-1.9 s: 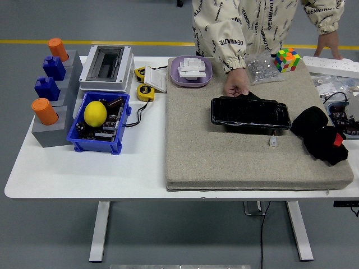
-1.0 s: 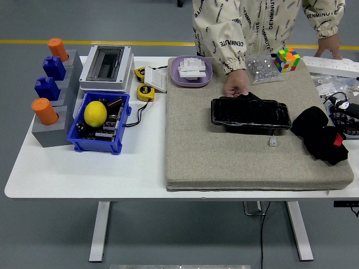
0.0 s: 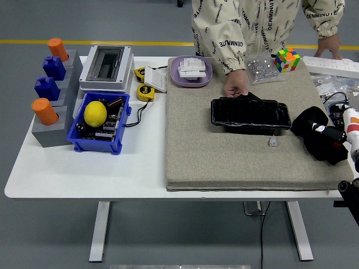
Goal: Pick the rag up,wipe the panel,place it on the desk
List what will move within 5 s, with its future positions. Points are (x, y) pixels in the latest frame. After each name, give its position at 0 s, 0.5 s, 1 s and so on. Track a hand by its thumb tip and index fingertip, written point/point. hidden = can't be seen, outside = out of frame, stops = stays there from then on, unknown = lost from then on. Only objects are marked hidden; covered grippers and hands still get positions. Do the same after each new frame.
black rag with red tag: (320, 135) (320, 135) (319, 135) (317, 135) (316, 134) (316, 135) (316, 135) (319, 135) (327, 129) (334, 118) (321, 108)
right robot hand: (309, 122)/(332, 109) (308, 124)/(329, 113) (303, 128)/(323, 114) (299, 130)/(318, 117) (297, 129)/(316, 118) (298, 132)/(316, 120) (299, 133)/(316, 121) (305, 132)/(320, 120) (314, 126)/(329, 112) (325, 117)/(336, 103) (312, 107)/(322, 94)

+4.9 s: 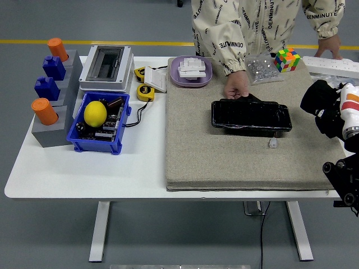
black rag with red tag: (325, 108) (304, 108) (285, 109) (260, 108) (239, 108) (229, 110) (223, 111) (221, 112) (238, 111) (273, 109) (302, 108)
right robot hand: (316, 107)/(326, 94) (295, 109)/(305, 95) (276, 111)/(286, 97) (251, 110)/(259, 95) (232, 110)/(236, 94) (223, 115)/(224, 98) (216, 117)/(216, 99) (215, 118)/(215, 100) (233, 116)/(234, 99) (268, 113)/(271, 96) (297, 112)/(301, 95)

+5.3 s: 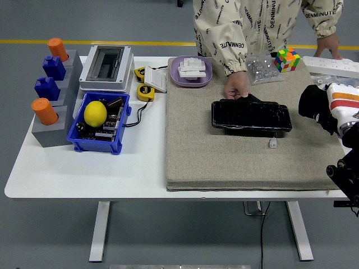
black rag with red tag: (320, 107) (297, 105) (272, 106) (242, 106) (223, 107) (220, 110) (234, 110) (275, 109) (315, 109) (313, 109) (294, 109)
right robot hand: (315, 112)/(320, 94) (291, 109)/(297, 91) (267, 109)/(271, 92) (237, 110)/(239, 92) (218, 112)/(218, 94) (215, 116)/(214, 98) (231, 114)/(230, 97) (271, 112)/(274, 95) (309, 114)/(314, 96) (308, 113)/(313, 96) (291, 115)/(292, 98)

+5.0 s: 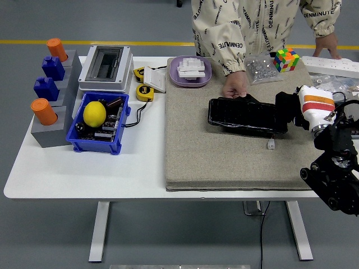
black rag with red tag: (294, 109) (271, 111) (237, 111) (206, 118) (209, 117) (241, 112) (285, 114) (320, 116) (327, 115) (332, 119) (323, 122)
right robot hand: (291, 115)/(292, 98) (270, 114)/(269, 96) (236, 114)/(232, 96) (204, 126)/(199, 108) (207, 123)/(202, 106) (239, 118)/(237, 101) (281, 120)/(282, 102) (315, 122)/(319, 104) (322, 119)/(327, 101) (322, 119)/(336, 101) (312, 115)/(333, 100)

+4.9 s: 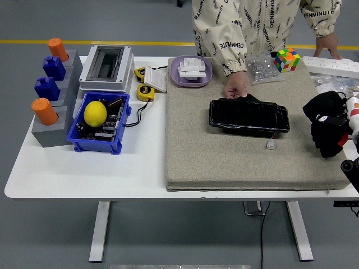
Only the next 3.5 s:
black rag with red tag: (326, 121) (310, 124) (311, 127) (311, 128) (312, 129) (316, 131) (318, 133) (318, 133)
right robot hand: (313, 117)/(335, 100) (307, 110)/(327, 100) (312, 99)/(335, 88) (308, 104)/(329, 94) (307, 103)/(327, 93) (308, 99)/(330, 88) (310, 98)/(332, 86) (311, 98)/(333, 86)
human hand on the right: (315, 57)/(338, 59) (317, 57)/(339, 59) (330, 47)/(336, 54) (305, 88)/(316, 99) (294, 105)/(309, 113) (297, 109)/(315, 113) (295, 101)/(311, 108) (311, 60)/(326, 70)

